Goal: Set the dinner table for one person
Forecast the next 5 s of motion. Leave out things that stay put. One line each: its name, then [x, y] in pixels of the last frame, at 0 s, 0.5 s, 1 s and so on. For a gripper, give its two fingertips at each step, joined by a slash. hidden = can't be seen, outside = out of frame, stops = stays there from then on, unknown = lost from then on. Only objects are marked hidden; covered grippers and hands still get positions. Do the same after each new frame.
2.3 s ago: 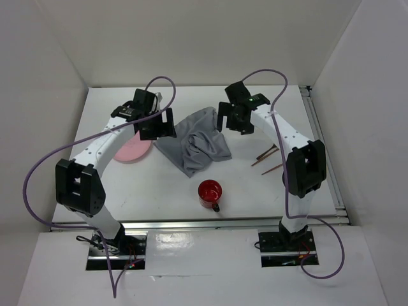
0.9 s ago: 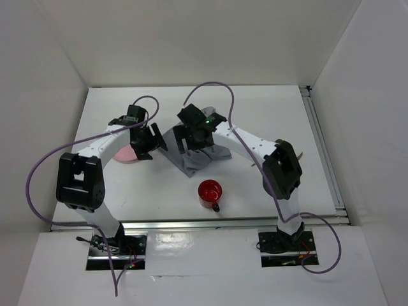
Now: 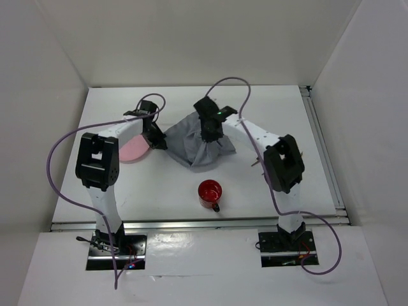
gray cloth placemat: [199, 140] [205, 123] [206, 146] [207, 147] [205, 146] [205, 145] [205, 145] [205, 145] [205, 143] [210, 147] [210, 150]
robot's left gripper: [165, 148]/[165, 148] [169, 121]/[169, 121] [162, 156]/[169, 152] [149, 173]/[163, 163] [157, 156]/[157, 156] stops
robot's right gripper: [209, 140]/[209, 140] [237, 123]/[238, 123] [249, 157]/[259, 163] [247, 173]/[254, 180] [251, 166]/[251, 166] [245, 166]/[246, 167] [232, 162]/[239, 166] [239, 167]/[243, 169] [253, 160]/[253, 160] [263, 174]/[265, 176] [248, 173]/[255, 177]

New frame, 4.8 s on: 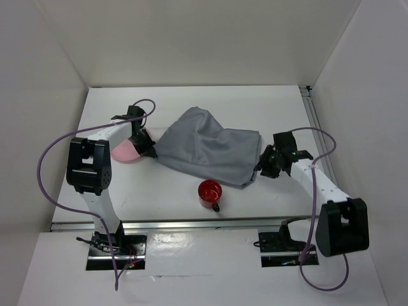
gray cloth placemat: [210, 150] [210, 150] [210, 146] [210, 150] [209, 151] [208, 151] [208, 151] [208, 151] [203, 136] [197, 121] [202, 142]
robot's left gripper: [155, 156]/[155, 156] [157, 156]/[157, 156] [156, 154]/[156, 154] [156, 155]/[156, 155] [154, 158]/[154, 158] [153, 159]/[153, 159] [152, 156]/[152, 156] [153, 156]/[153, 156] [150, 119]/[150, 119] [133, 89]/[133, 89] [131, 98]/[131, 98]
robot's right gripper: [255, 169]/[261, 173] [245, 174]/[250, 177] [251, 149]/[251, 149] [255, 168]/[262, 172] [242, 188]/[253, 200] [239, 186]/[241, 189] [241, 175]/[250, 184] [235, 185]/[240, 190] [248, 126]/[248, 126] [260, 105]/[260, 105] [267, 109]/[267, 109]

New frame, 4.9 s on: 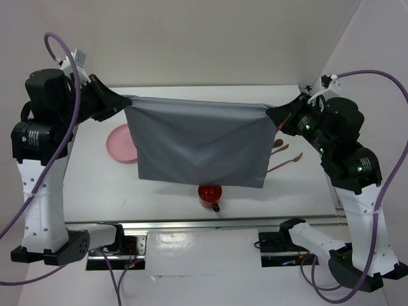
robot's left gripper: [128, 99]/[128, 99] [151, 105]/[166, 97] [156, 110]/[157, 110] [160, 131]/[160, 131] [149, 139]/[149, 139] [149, 139]/[149, 139] [147, 134]/[153, 131] [143, 170]/[155, 164] [151, 168]/[154, 166] [151, 154]/[151, 154] [149, 149]/[149, 149]
robot's right gripper: [269, 109]/[269, 109] [241, 109]/[251, 113] [241, 114]/[247, 116] [243, 144]/[243, 144] [243, 145]/[243, 145] [239, 141]/[239, 141] [236, 128]/[244, 131] [244, 155]/[254, 159] [243, 173]/[251, 177] [249, 168]/[249, 168] [253, 155]/[253, 155]

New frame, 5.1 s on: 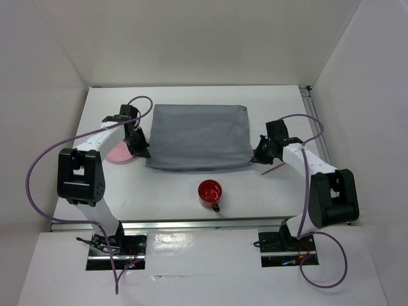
gray cloth placemat: [200, 138] [200, 140] [200, 141] [200, 144] stops
pink plate: [124, 143] [124, 143] [122, 143] [122, 143] [122, 143] [121, 142] [119, 139] [124, 141] [124, 141] [136, 134] [178, 124]
robot's left gripper: [148, 156]/[148, 156] [150, 146]/[150, 146] [157, 152]/[157, 152] [153, 158]/[153, 158] [109, 149]/[122, 137] [112, 163]/[119, 153] [113, 161]/[119, 154] [104, 152]/[116, 138] [110, 162]/[118, 151] [111, 148]/[111, 148] [165, 133]/[165, 133]
robot's right gripper: [253, 160]/[253, 160] [253, 155]/[253, 155] [243, 155]/[243, 155] [244, 161]/[244, 161] [232, 131]/[245, 136] [234, 137]/[246, 142] [236, 137]/[249, 143] [236, 139]/[249, 145] [236, 141]/[249, 146] [238, 142]/[252, 148] [245, 143]/[260, 149]

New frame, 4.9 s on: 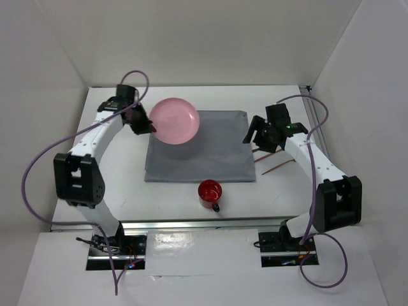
pink plate: [174, 120] [200, 140] [199, 145] stops
red mug: [210, 194] [210, 194] [210, 194] [211, 189] [228, 128] [232, 117] stops
robot's left gripper: [153, 130]/[153, 130] [180, 145]/[180, 145] [171, 152]/[188, 146] [159, 126]/[175, 120] [156, 126]/[169, 121] [155, 142]/[167, 137] [155, 143]/[169, 138] [150, 121]/[167, 117] [154, 129]/[171, 126] [169, 135]/[185, 135] [174, 138]/[190, 138]
robot's right gripper: [244, 142]/[259, 148] [243, 146]/[256, 149] [212, 184]/[228, 181] [221, 192]/[221, 192] [240, 126]/[241, 126] [243, 120]/[244, 120] [236, 114]/[246, 117] [274, 113]/[285, 120] [271, 146]/[277, 151] [272, 159]/[278, 165] [273, 159]/[280, 166]

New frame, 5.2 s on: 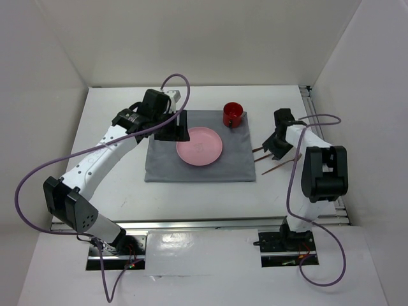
dark wooden spoon: [268, 145] [267, 145] [262, 141] [259, 138] [259, 138] [259, 138] [261, 137] [253, 137] [243, 149] [242, 154] [242, 154]
wooden knife: [273, 154] [270, 150] [254, 144] [240, 144] [233, 150] stops
robot's left gripper: [173, 138]/[190, 138] [172, 138]/[188, 139] [172, 139]/[188, 139] [170, 136]/[187, 137] [170, 137]/[187, 137] [170, 137]/[187, 138] [170, 137]/[186, 138] [172, 138]/[189, 139] [172, 138]/[188, 139] [170, 136]/[186, 137] [164, 135]/[181, 136]
robot's right gripper: [266, 152]/[273, 158] [262, 156]/[263, 157] [264, 148]/[264, 148] [238, 154]/[239, 154] [229, 157]/[238, 158] [252, 138]/[259, 140] [257, 143]/[257, 143] [258, 133]/[258, 133] [242, 155]/[242, 155] [246, 153]/[255, 155] [273, 163]/[283, 170]

